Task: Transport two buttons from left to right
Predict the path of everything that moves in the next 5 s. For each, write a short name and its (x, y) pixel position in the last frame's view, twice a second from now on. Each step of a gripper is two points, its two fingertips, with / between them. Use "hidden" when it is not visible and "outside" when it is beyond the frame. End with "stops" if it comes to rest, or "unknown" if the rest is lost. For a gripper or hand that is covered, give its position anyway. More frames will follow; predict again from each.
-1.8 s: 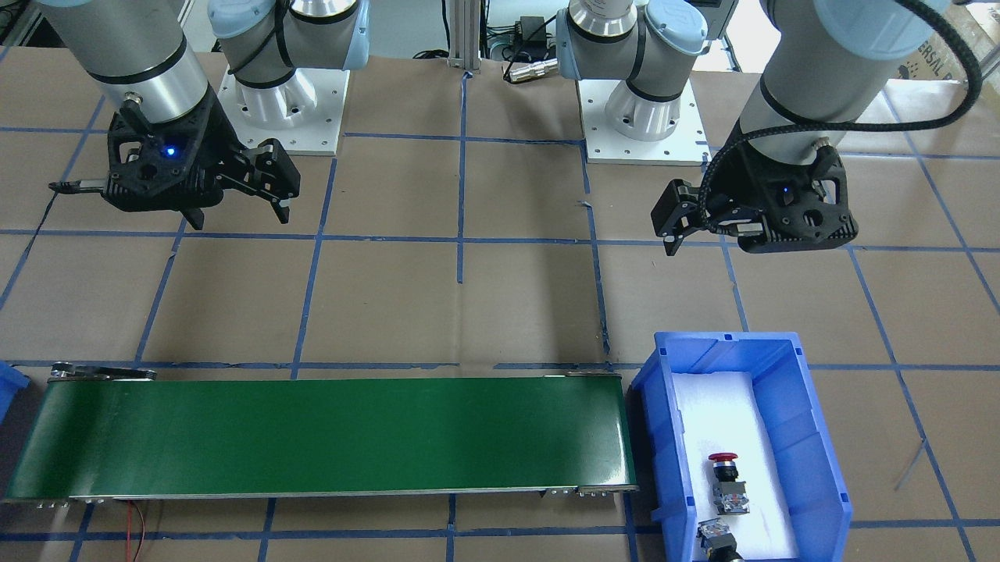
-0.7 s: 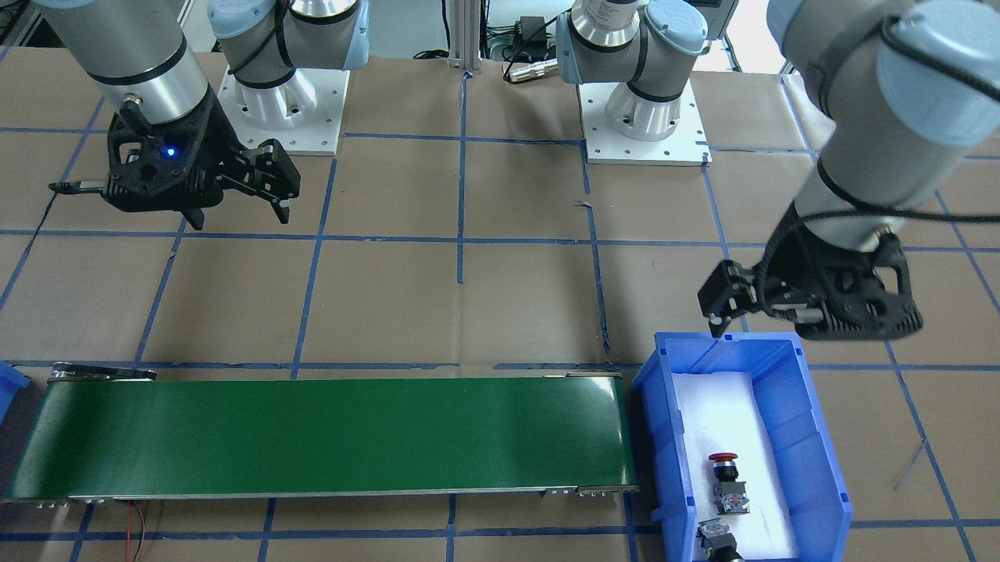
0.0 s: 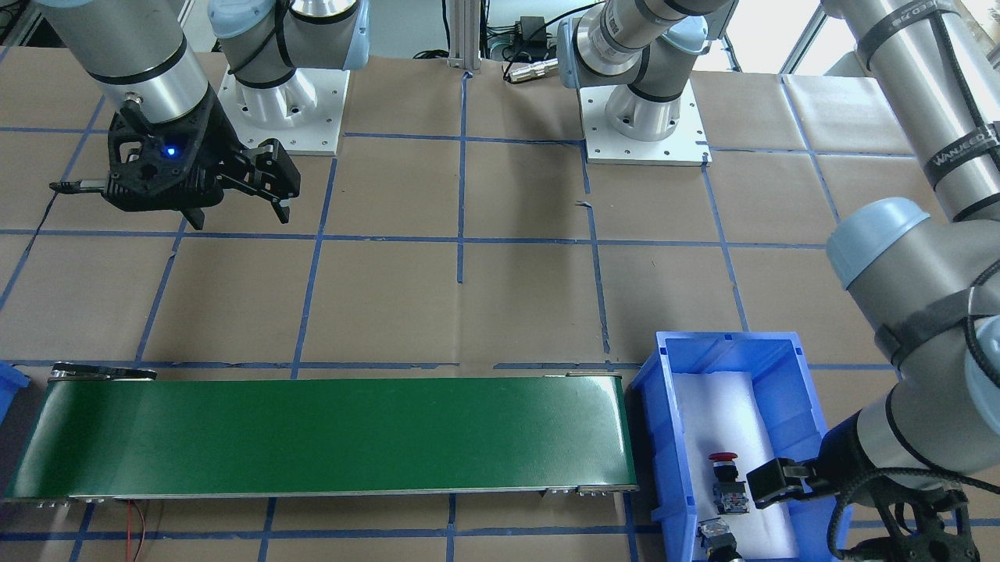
yellow push button: (720, 548) (720, 548) (720, 548) (720, 548) (720, 548) (720, 548) (720, 548) (731, 531) (751, 499) (741, 473) (652, 463)
robot's left gripper: (833, 495)/(759, 497) (815, 529)/(744, 532) (810, 545)/(740, 548) outside outside outside outside outside (796, 541)/(762, 542) (767, 492)/(731, 496) (636, 480)/(602, 486)

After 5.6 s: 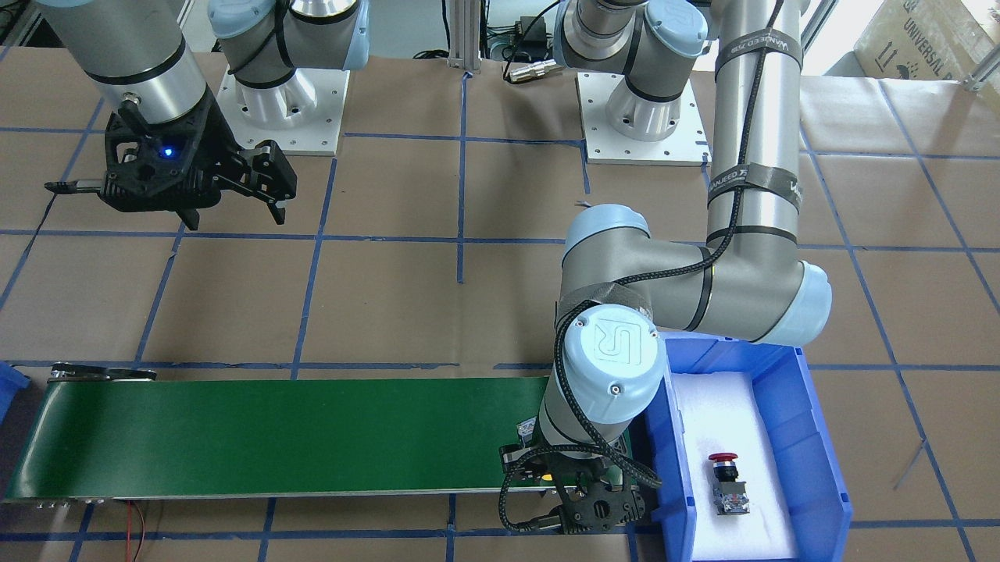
yellow push button: (539, 450) (538, 446) (536, 444) (531, 447) (526, 450) (520, 453) (510, 454) (500, 454) (491, 454) (482, 454) (473, 454)
red push button: (728, 482) (728, 482) (728, 482) (728, 482) (728, 482) (728, 482) (728, 482) (728, 482) (728, 482) (740, 476) (754, 468)
robot's left gripper: (568, 468)/(538, 474) (567, 456)/(537, 462) (575, 447)/(532, 458) (658, 460)/(588, 475) (798, 487)/(724, 490) (799, 508)/(737, 509) (783, 520)/(726, 521) (764, 509)/(712, 510) (753, 502)/(703, 503) (743, 503)/(713, 503) (769, 496)/(740, 497)

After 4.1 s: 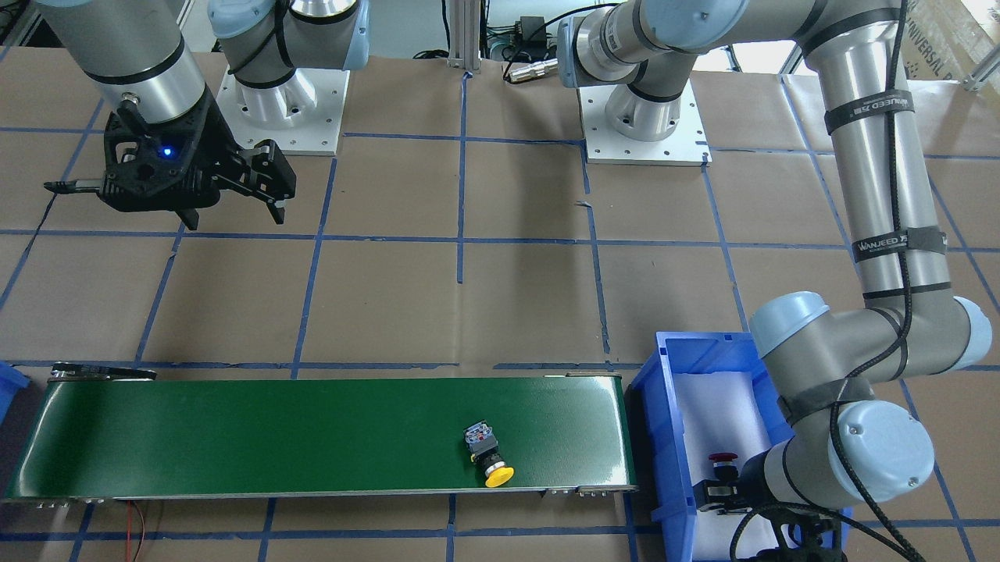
yellow push button: (489, 454) (480, 454) (472, 454) (461, 455) (452, 456) (443, 456) (434, 456) (425, 456) (416, 456) (407, 456) (398, 456)
red push button: (728, 482) (742, 474) (756, 465) (759, 401) (761, 359) hidden hidden hidden (516, 418) (512, 419) (504, 420)
robot's left gripper: (752, 501)/(703, 502) (743, 504)/(716, 504) (777, 488)/(746, 489) (810, 418)/(774, 419) (750, 391)/(714, 392) (671, 428)/(638, 429) (610, 443)/(579, 443) (597, 439)/(567, 439) (610, 439)/(563, 440) (676, 431)/(603, 436) (757, 385)/(678, 392)
robot's right gripper: (280, 220)/(201, 226) (280, 220)/(201, 226) (280, 220)/(201, 226) (280, 220)/(201, 226) (280, 220)/(201, 226) (280, 220)/(201, 226) (280, 220)/(201, 226) (279, 220)/(200, 225) (289, 254)/(212, 260) (338, 303)/(265, 316) (362, 345)/(291, 362)

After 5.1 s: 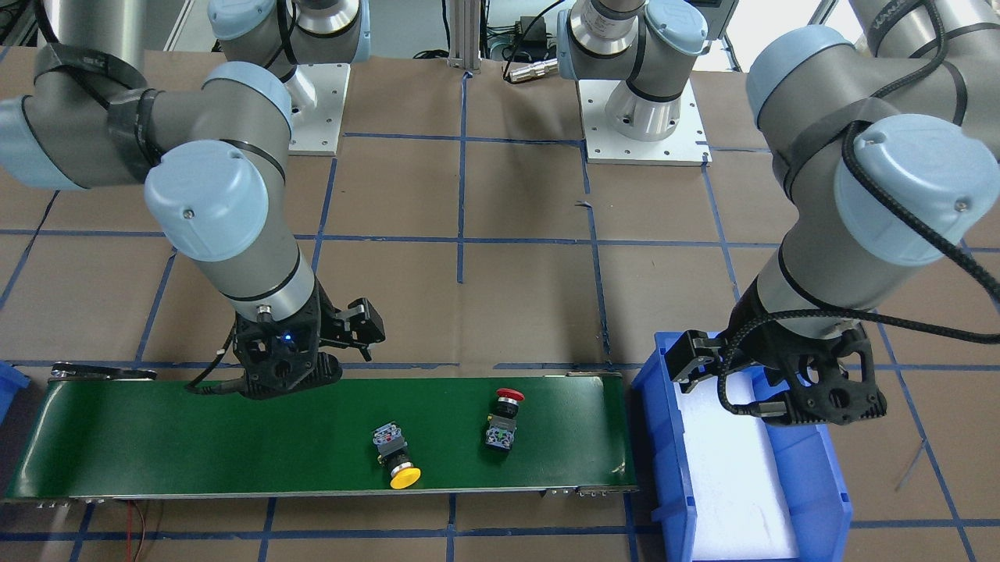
yellow push button: (397, 456) (388, 457) (379, 457) (372, 457) (365, 457) (358, 457) (306, 450) hidden hidden hidden hidden
red push button: (503, 420) (495, 420) (486, 420) (478, 420) (470, 420) (461, 420) (453, 421) (444, 421) (435, 421) (425, 421) (416, 421)
robot's left gripper: (762, 380)/(683, 386) (776, 332)/(697, 339) (777, 326)/(698, 333) (776, 328)/(696, 336) (793, 328)/(715, 337) (815, 322)/(739, 334) stops
robot's right gripper: (366, 353)/(296, 370) (385, 401)/(316, 421) (390, 424)/(321, 443) (392, 439)/(325, 459) (392, 448)/(330, 466) (375, 454)/(347, 463) (335, 447)/(305, 458) (168, 419)/(133, 432) outside outside outside

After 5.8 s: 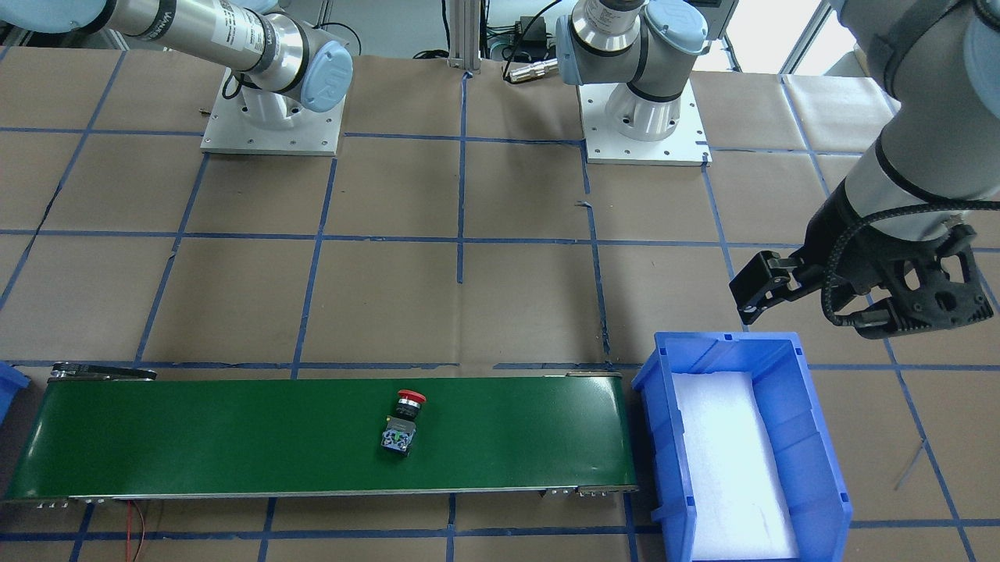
red push button: (402, 421) (392, 422) (383, 423) (374, 423) (365, 423) (356, 423) (346, 423) (335, 423) (325, 423) (316, 423) (306, 423)
robot's right gripper: outside outside outside outside outside outside outside (120, 432)/(66, 443) (225, 426)/(169, 423) (263, 436)/(209, 427) (287, 452)/(233, 442)

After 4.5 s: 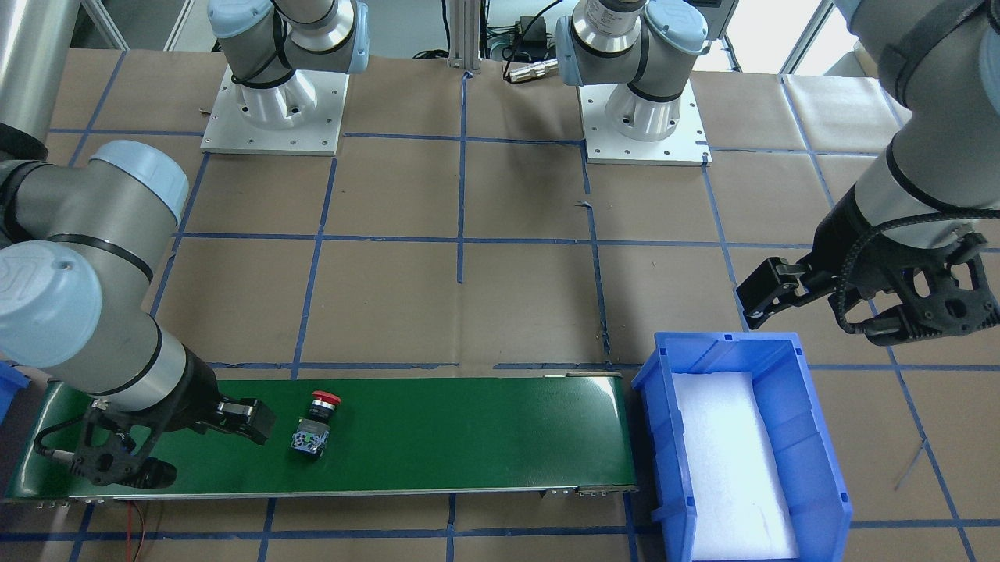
red push button: (316, 423) (306, 423) (298, 423) (290, 423) (209, 423) (120, 423) hidden hidden hidden hidden hidden
robot's left gripper: (828, 310)/(751, 322) (828, 309)/(750, 322) (819, 311)/(743, 324) (806, 331)/(731, 344) (803, 331)/(730, 343) (806, 337)/(731, 347) (807, 341)/(733, 351) (803, 344)/(729, 354) (801, 344)/(728, 355) (799, 345)/(726, 355) (794, 344)/(719, 354)
robot's right gripper: (264, 436)/(209, 427) (287, 452)/(233, 442) (307, 452)/(256, 444) (304, 449)/(258, 444) (271, 453)/(242, 452) (135, 452)/(102, 456) outside outside outside outside outside

